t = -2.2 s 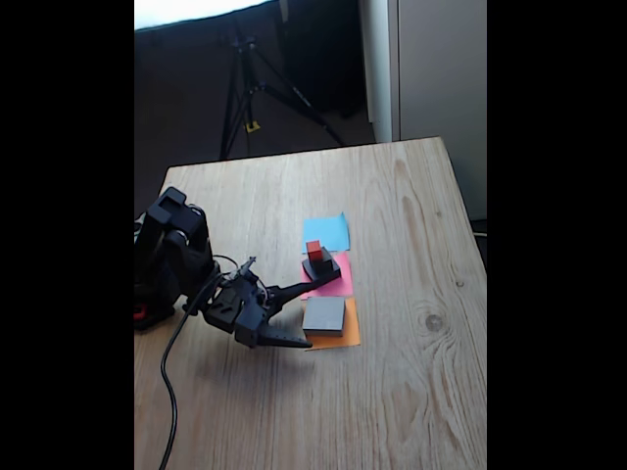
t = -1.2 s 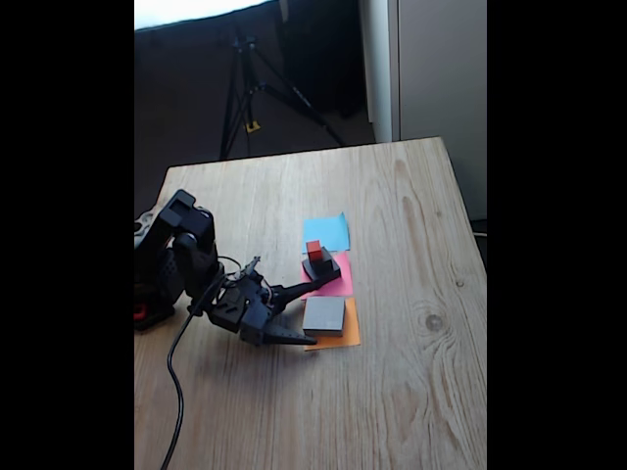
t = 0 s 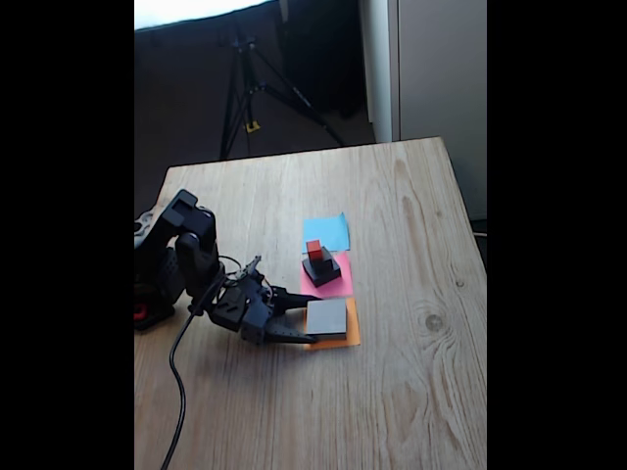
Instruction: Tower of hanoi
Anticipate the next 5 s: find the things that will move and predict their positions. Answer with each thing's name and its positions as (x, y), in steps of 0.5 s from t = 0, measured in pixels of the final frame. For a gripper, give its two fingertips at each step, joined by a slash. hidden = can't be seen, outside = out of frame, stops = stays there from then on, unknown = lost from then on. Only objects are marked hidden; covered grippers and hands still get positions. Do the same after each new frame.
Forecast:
large gray square block: (326, 319) (328, 319) (326, 316) (329, 312) (335, 303) (351, 279) (326, 207) (308, 174) (294, 155) (290, 158) (301, 196)
black robot gripper: (317, 340)/(322, 301) (317, 340)/(322, 300) (316, 337)/(320, 297) (319, 330)/(322, 291) (326, 318)/(329, 280) (344, 294)/(348, 254) (319, 221)/(322, 183) (305, 188)/(304, 156) (296, 167)/(291, 142) (295, 169)/(286, 149) (306, 204)/(294, 185)

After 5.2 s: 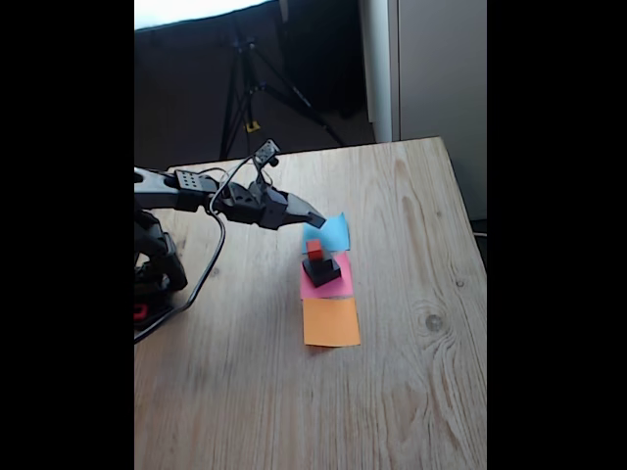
large gray square block: (305, 211) (304, 217) (304, 224) (304, 230) (302, 230) (306, 228) (307, 228) (305, 235) stops
black robot gripper: (311, 218)/(297, 200) (308, 228)/(295, 208) (306, 238)/(292, 215) (304, 248)/(290, 223) (302, 249)/(288, 223) (306, 247)/(291, 222) (307, 247)/(292, 222) (307, 251)/(285, 221) (306, 247)/(280, 214) (303, 238)/(290, 221) (293, 222)/(288, 215)

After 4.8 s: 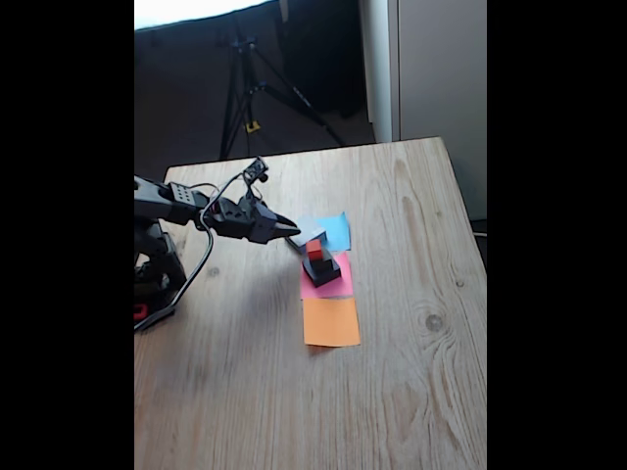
black robot gripper: (301, 232)/(296, 225) (280, 206)/(277, 199) (260, 180)/(257, 172) (265, 193)/(261, 176) (287, 231)/(279, 200) (302, 252)/(292, 214) (312, 260)/(303, 221) (313, 262)/(305, 223) (315, 260)/(307, 225) (317, 258)/(310, 227) (318, 257)/(312, 229)

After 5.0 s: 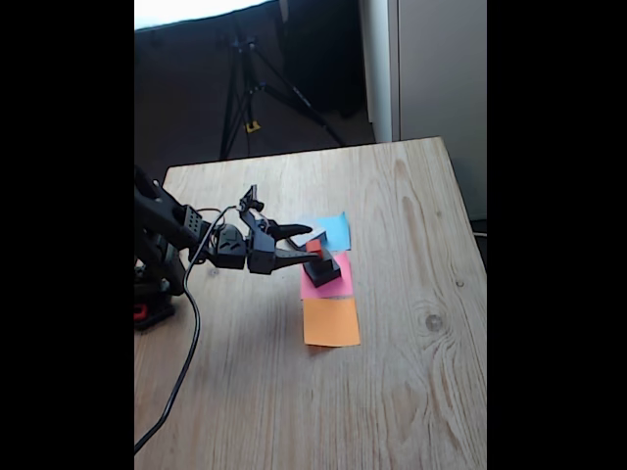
small red cube: (315, 251) (315, 251) (315, 250) (315, 250) (314, 249) (313, 248) (316, 245) (326, 226) (307, 181) (272, 165) (263, 174)
black robot gripper: (318, 257)/(312, 229) (318, 257)/(314, 233) (317, 257)/(315, 236) (317, 257)/(316, 238) (318, 256)/(316, 238) (318, 255)/(316, 238) (321, 252)/(319, 236) (331, 232)/(328, 217) (313, 186)/(310, 173) (278, 169)/(275, 159) (268, 178)/(264, 169)

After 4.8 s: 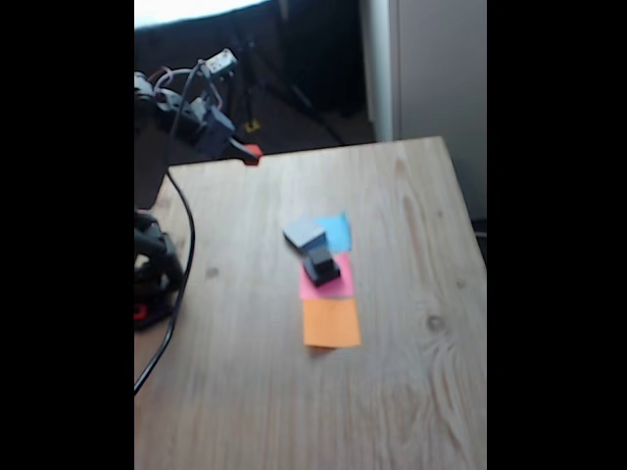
small red cube: (251, 155) (280, 203) (290, 214) (293, 226) (302, 225) stops
black robot gripper: (257, 160)/(254, 150) (284, 207)/(280, 197) (297, 219)/(292, 209) (300, 230)/(295, 219) (309, 229)/(303, 217) (308, 228)/(300, 215) (309, 228)/(291, 207) (309, 213)/(300, 201) (297, 206)/(295, 201) (267, 158)/(265, 150) (260, 171)/(259, 161)

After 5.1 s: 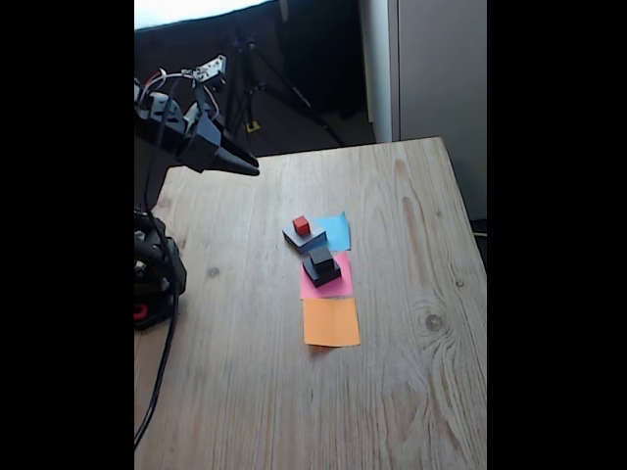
black robot gripper: (259, 173)/(258, 164) (282, 211)/(278, 190) (305, 249)/(298, 217) (320, 271)/(311, 233) (322, 270)/(313, 235) (325, 270)/(316, 234) (328, 267)/(321, 234) (328, 267)/(324, 240) (328, 267)/(325, 244) stops

